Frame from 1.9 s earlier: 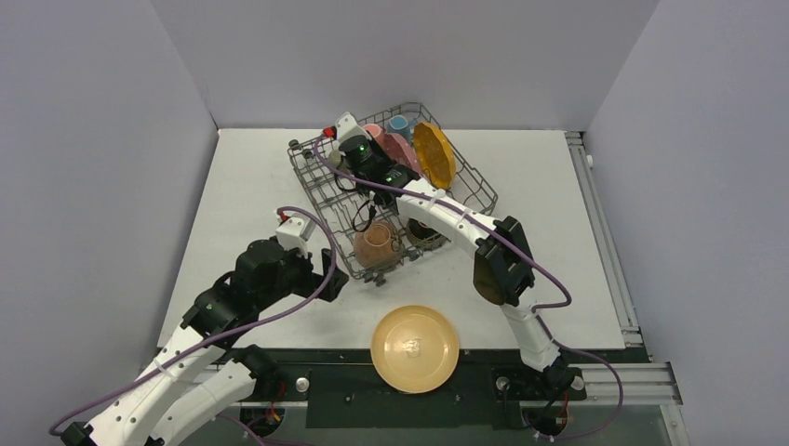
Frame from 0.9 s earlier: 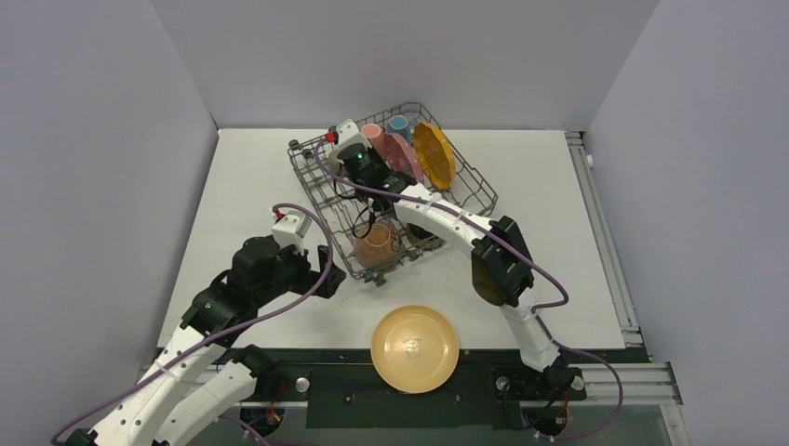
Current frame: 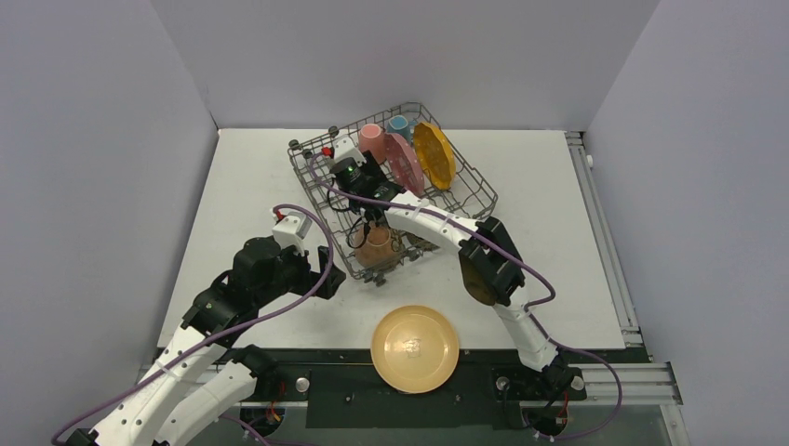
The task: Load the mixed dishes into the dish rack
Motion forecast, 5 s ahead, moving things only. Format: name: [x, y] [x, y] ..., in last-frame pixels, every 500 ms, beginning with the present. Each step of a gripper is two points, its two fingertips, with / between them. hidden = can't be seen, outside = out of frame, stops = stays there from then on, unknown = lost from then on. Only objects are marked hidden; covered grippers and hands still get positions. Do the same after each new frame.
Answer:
pale yellow plate: [415, 349] [415, 349] [415, 349] [415, 349] [418, 349] [420, 343] [413, 331] [410, 307] [414, 273] [428, 260] [435, 256]
robot's left gripper: [310, 265]/[344, 274] [310, 265]/[344, 274] [325, 282]/[357, 288] [349, 327]/[382, 333] [369, 343]/[390, 345] [381, 339]/[383, 339] [370, 327]/[372, 327] [358, 307]/[367, 307] [304, 247]/[340, 238] [299, 227]/[331, 213] [307, 208]/[336, 192]
robot's right gripper: [364, 183]/[379, 175] [360, 173]/[378, 164] [397, 206]/[419, 197] [439, 263]/[460, 256] [456, 284]/[474, 280] [459, 296]/[476, 294] [445, 316]/[460, 312] [440, 314]/[443, 313] [450, 266]/[454, 265] [465, 255]/[469, 254] [475, 250]/[480, 249]

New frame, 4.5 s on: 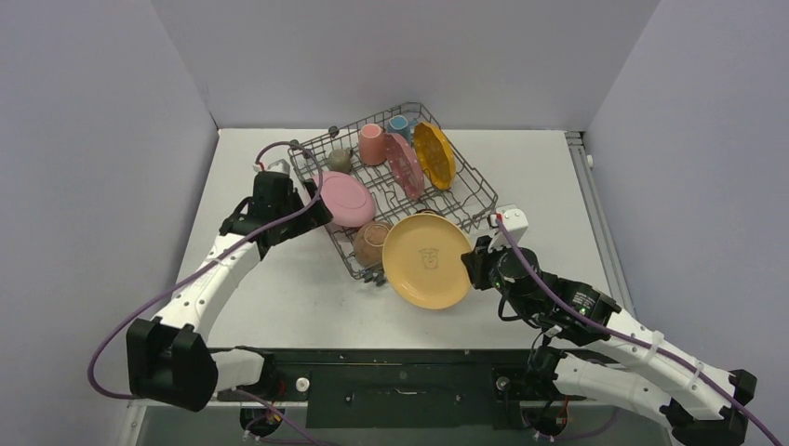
pale yellow plate: [428, 260] [435, 256] [440, 254] [441, 256] [443, 258] [447, 259] [448, 260] [446, 260] [432, 241] [383, 205] [338, 191]
light pink plate: [340, 198] [342, 199] [345, 198] [354, 192] [361, 189] [364, 189] [366, 189] [366, 189] [366, 188] [362, 186] hidden
robot's left gripper: [298, 229]/[331, 215] [307, 209]/[335, 194] [310, 198]/[339, 184] [321, 187]/[350, 174] [350, 167]/[381, 159] [361, 172]/[393, 165] [358, 173]/[392, 168] [353, 174]/[387, 171] [334, 170]/[371, 168] [278, 213]/[319, 210] [279, 253]/[317, 254]
robot's right gripper: [464, 255]/[468, 254] [475, 250]/[479, 249] [477, 251]/[482, 250] [477, 252]/[481, 251] [480, 254]/[485, 253] [483, 256]/[488, 255] [485, 256]/[489, 255] [482, 256]/[487, 255] [468, 236]/[473, 235] [417, 196]/[423, 195] [369, 174]/[373, 172]

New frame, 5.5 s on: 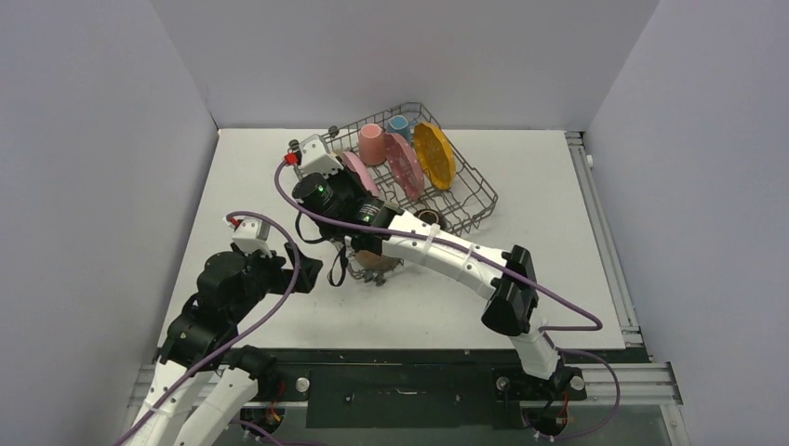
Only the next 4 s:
robot's right gripper: [354, 175]/[358, 173] [350, 175]/[354, 172] [345, 183]/[349, 180] [345, 187]/[349, 185] [345, 189]/[349, 187] [339, 194]/[351, 187] [336, 195]/[352, 186] [370, 200]/[394, 191] [452, 251]/[488, 243]

